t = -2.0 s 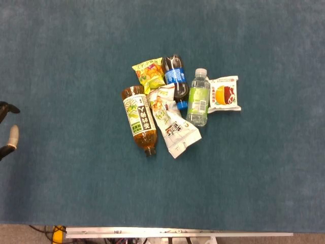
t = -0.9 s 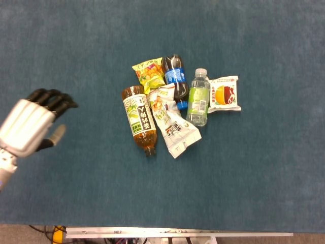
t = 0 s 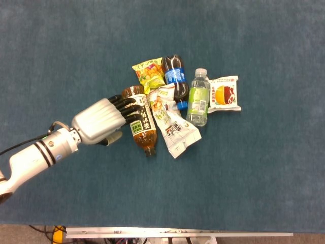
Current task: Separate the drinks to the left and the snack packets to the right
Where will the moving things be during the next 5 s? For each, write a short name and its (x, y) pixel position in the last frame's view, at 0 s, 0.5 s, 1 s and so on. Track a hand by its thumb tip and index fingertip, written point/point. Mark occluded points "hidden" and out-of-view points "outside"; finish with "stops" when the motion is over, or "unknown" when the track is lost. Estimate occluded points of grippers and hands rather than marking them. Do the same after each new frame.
brown tea bottle: (139, 118) (140, 118) (140, 118) (130, 121) (126, 122) (125, 122) (117, 121) (103, 118) (101, 119) (97, 119) (96, 119)
left robot hand: (121, 133)/(142, 117) (128, 130)/(150, 115) (129, 132)/(151, 117) (111, 133)/(132, 117) (112, 131)/(133, 115) (119, 132)/(139, 116) (103, 132)/(123, 115) (87, 129)/(105, 111) (98, 127)/(116, 110) (91, 130)/(109, 113) (79, 118)/(95, 94)

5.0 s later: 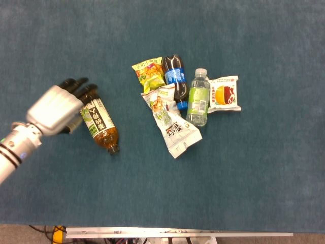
large white snack bag: (172, 120) (172, 120) (172, 120) (172, 120) (172, 120) (171, 120) (176, 115) (197, 99) (259, 76) (273, 90) (272, 90)
left robot hand: (81, 118)/(97, 95) (42, 112)/(56, 84) (20, 115)/(32, 86) (14, 119)/(26, 89) (14, 121)/(26, 91) (14, 122)/(26, 93) (13, 122)/(24, 93) (15, 119)/(26, 89) (25, 117)/(38, 89) (29, 116)/(41, 88) (26, 119)/(38, 90)
right robot hand: outside (248, 139)/(219, 116) (218, 142)/(191, 123) (192, 142)/(168, 126) (179, 137)/(156, 122) (173, 133)/(158, 125) (176, 125)/(165, 117) (198, 109)/(188, 100) (259, 86)/(247, 71) (266, 96)/(246, 69) (228, 112)/(203, 88)

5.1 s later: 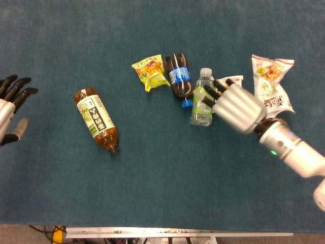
clear bottle with green label: (204, 98) (204, 98) (204, 98) (199, 102) (179, 112) (159, 119) stops
Pepsi bottle: (180, 79) (180, 79) (180, 79) (177, 79) (163, 79) (152, 78) stops
yellow snack packet: (151, 72) (151, 72) (151, 72) (150, 73) (142, 69) (134, 64) stops
left robot hand: (25, 119)/(38, 90) (22, 120)/(34, 91) (20, 120)/(32, 91) (20, 120)/(32, 91) (19, 121)/(30, 92) (17, 120)/(29, 91) (26, 112)/(40, 84) (59, 92)/(76, 65) (92, 76)/(110, 50) (107, 72)/(125, 45) (116, 78)/(133, 51)
right robot hand: (220, 115)/(194, 92) (201, 125)/(180, 107) (196, 127)/(181, 116) (189, 129)/(175, 120) (172, 136)/(157, 128) (159, 140)/(142, 131) (185, 126)/(161, 104) (246, 108)/(220, 79) (284, 110)/(256, 76) (294, 112)/(267, 75) (298, 112)/(273, 75)

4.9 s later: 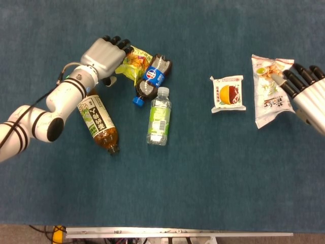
yellow snack packet: (135, 64) (134, 68) (131, 72) (141, 81) (166, 96) (196, 112) (189, 114) (189, 114) (189, 114) (190, 115) (199, 119)
left robot hand: (115, 78)/(133, 50) (121, 80)/(135, 59) (124, 78)/(131, 62) (133, 86)/(140, 69) (157, 100)/(167, 81) (187, 113)/(200, 89) (166, 97)/(182, 53) (93, 86)/(104, 39) (67, 95)/(75, 46) (56, 99)/(64, 51) (56, 101)/(64, 53)
right robot hand: (298, 112)/(272, 75) (303, 110)/(280, 72) (302, 107)/(280, 68) (298, 105)/(277, 64) (302, 104)/(283, 63) (310, 106)/(293, 64) (294, 114)/(274, 75) (250, 136)/(216, 107) (213, 130)/(186, 110) (196, 125)/(179, 110) (195, 123)/(183, 112)

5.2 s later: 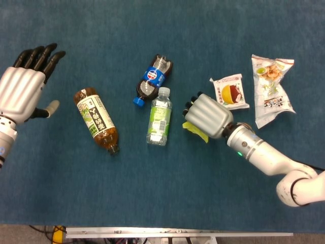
clear bottle with green label: (159, 117) (159, 117) (159, 117) (159, 117) (159, 117) (157, 118) (151, 118) stops
yellow snack packet: (203, 120) (226, 113) (244, 116) (241, 123) stops
left robot hand: (57, 102)/(64, 53) (62, 103)/(71, 55) (66, 104)/(75, 56) (62, 103)/(71, 55) (55, 104)/(63, 56) (54, 104)/(61, 56) (53, 102)/(59, 53) (61, 97)/(69, 48) (98, 95)/(112, 51) (129, 93)/(150, 54) (155, 89)/(169, 55)
right robot hand: (196, 123)/(184, 113) (219, 114)/(208, 104) (241, 114)/(223, 98) (232, 126)/(202, 101) (213, 139)/(175, 111) (202, 145)/(164, 118) (191, 143)/(153, 116) (198, 133)/(163, 104) (260, 120)/(230, 83) (303, 120)/(276, 73) (308, 120)/(284, 73)

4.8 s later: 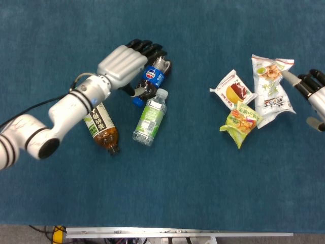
brown tea bottle: (96, 119) (96, 119) (96, 119) (96, 119) (96, 119) (96, 119) (86, 126) (66, 137) (62, 138) stops
Pepsi bottle: (152, 79) (154, 78) (155, 77) (146, 86) (140, 87) (138, 86) (125, 102) stops
left robot hand: (144, 90)/(166, 53) (162, 88)/(171, 56) (170, 87)/(173, 57) (159, 94)/(163, 66) (162, 92)/(164, 64) (161, 94)/(164, 66) (150, 107)/(153, 79) (138, 96)/(141, 66) (100, 91)/(108, 56) (59, 101)/(70, 62) (43, 114)/(53, 74)
right robot hand: (307, 120)/(282, 73) (309, 119)/(286, 72) (310, 118)/(288, 70) (308, 118)/(286, 70) (310, 118)/(289, 70) (311, 118)/(290, 70) (306, 121)/(284, 73) (308, 120)/(286, 72) (311, 121)/(290, 72) (314, 123)/(294, 74) (314, 126)/(295, 77)

